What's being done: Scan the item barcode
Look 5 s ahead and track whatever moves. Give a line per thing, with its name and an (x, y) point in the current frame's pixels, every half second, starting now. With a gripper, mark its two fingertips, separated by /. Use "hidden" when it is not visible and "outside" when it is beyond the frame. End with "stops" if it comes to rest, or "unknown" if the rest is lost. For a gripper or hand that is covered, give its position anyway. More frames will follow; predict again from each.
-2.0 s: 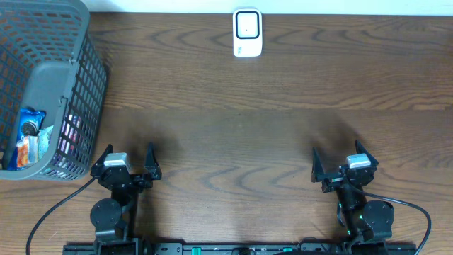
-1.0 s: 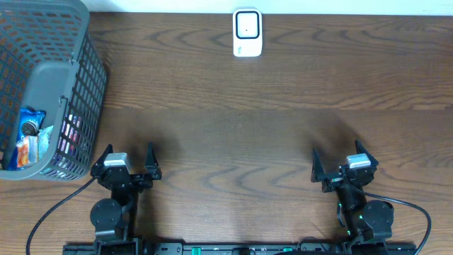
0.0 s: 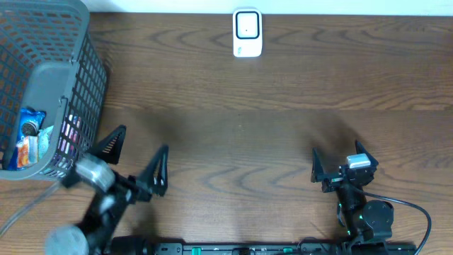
purple packet: (65, 140) (65, 140) (65, 140) (65, 140) (67, 143) (61, 139) (32, 75) (105, 46) (229, 72) (254, 122) (259, 132)
light teal packet: (45, 142) hidden (45, 142) (45, 142) hidden (35, 147) (42, 144) (47, 142) stops
small orange packet: (27, 151) hidden (27, 151) (27, 151) hidden hidden (40, 155) stops
left gripper: (124, 126)/(166, 145) (113, 32)/(130, 39) (0, 39)/(14, 51) (37, 84)/(52, 103) (45, 121)/(58, 129) (46, 130)/(57, 129) (19, 74)/(28, 80) (92, 46)/(99, 56) (218, 57)/(220, 66) (251, 67)/(243, 84) (234, 109)/(219, 116)

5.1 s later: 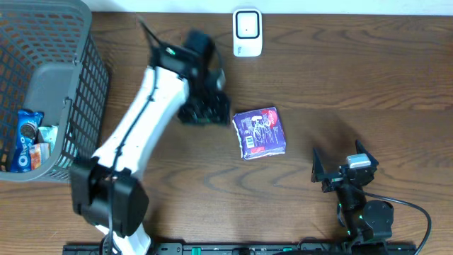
purple packet: (259, 132) (258, 123) (257, 114) (256, 109) (256, 109) (256, 109) (256, 102) stops
left gripper: (228, 119)/(212, 123) (234, 109)/(224, 117) (240, 98)/(235, 110) (247, 98)/(244, 113) (253, 113)/(249, 128) (259, 127)/(253, 144) (270, 115)/(266, 127) (251, 69)/(244, 91) (148, 102)/(150, 109) (44, 135)/(57, 127) (42, 135)/(54, 131)

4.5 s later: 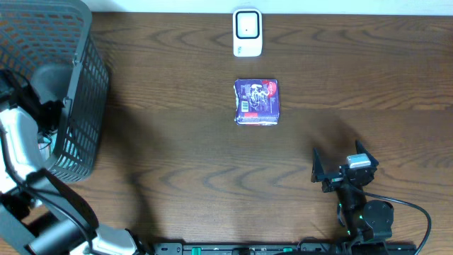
light teal packet: (47, 142) hidden hidden (93, 99) (164, 61) (205, 99) (221, 109) stops
left gripper: (44, 135)/(57, 127) (42, 135)/(54, 131) (43, 127)/(54, 125) (93, 92)/(100, 93) (168, 55)/(170, 67) (201, 96)/(215, 97) (215, 107)/(232, 108) (95, 38)/(107, 63) (25, 85)/(42, 97) (28, 125)/(45, 122) (22, 133)/(37, 131)

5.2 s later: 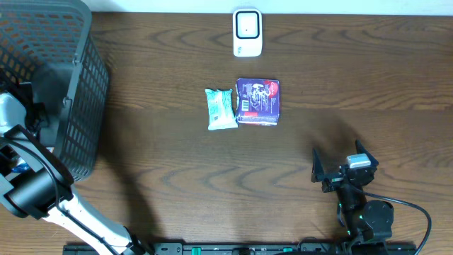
blue Oreo pack: (26, 141) (14, 84) (60, 39) (166, 53) (194, 99) (197, 103) stops
small orange packet: (45, 158) (63, 154) (63, 154) hidden (63, 154) hidden hidden (63, 154) (62, 153) (59, 152) (57, 150)
left gripper: (23, 133)/(35, 132) (6, 79)/(16, 78) (57, 35)/(65, 45) (170, 47)/(174, 58) (187, 88)/(205, 86) (150, 40)/(163, 54) (82, 35)/(95, 57) (25, 97)/(41, 106) (42, 137)/(57, 130) (44, 141)/(58, 137) (47, 145)/(59, 143)

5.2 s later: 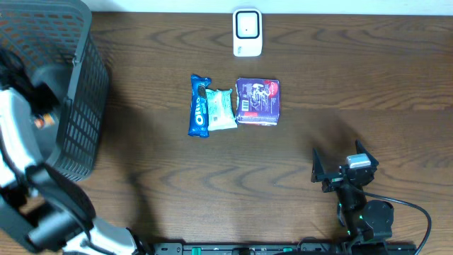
small orange packet: (44, 118) (60, 21) (198, 38) (186, 75) (183, 93) (185, 100) (187, 103) stops
left gripper: (40, 115)/(52, 110) (53, 20)/(60, 33) (193, 34)/(198, 43) (182, 73)/(195, 77) (178, 93)/(197, 94) (180, 98)/(201, 100) (179, 74)/(198, 88) (171, 44)/(182, 77) (154, 71)/(167, 107) (142, 94)/(155, 130) (142, 94)/(155, 130)
right gripper: (314, 148)/(357, 140) (314, 148)/(357, 140) (314, 148)/(357, 140) (314, 148)/(357, 140) (314, 148)/(357, 140) (314, 148)/(357, 140) (314, 148)/(357, 140) (314, 146)/(356, 138) (314, 141)/(354, 131) (309, 127)/(341, 119) (285, 92)/(291, 95)

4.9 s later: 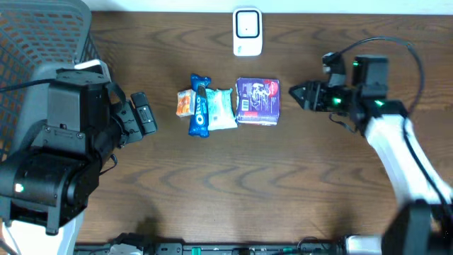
purple packet: (258, 101) (258, 101) (274, 94) (315, 74) (360, 76) (333, 85) (316, 91) (316, 88) (316, 80) (316, 72) (319, 73)
right gripper: (290, 91)/(296, 94) (267, 97)/(273, 100) (285, 89)/(290, 92) (316, 71)/(321, 75) (345, 72)/(352, 75) (329, 62)/(344, 65) (315, 69)/(331, 73) (309, 85)/(320, 89) (312, 78)/(321, 83) (315, 71)/(322, 76) (321, 73)/(326, 78)

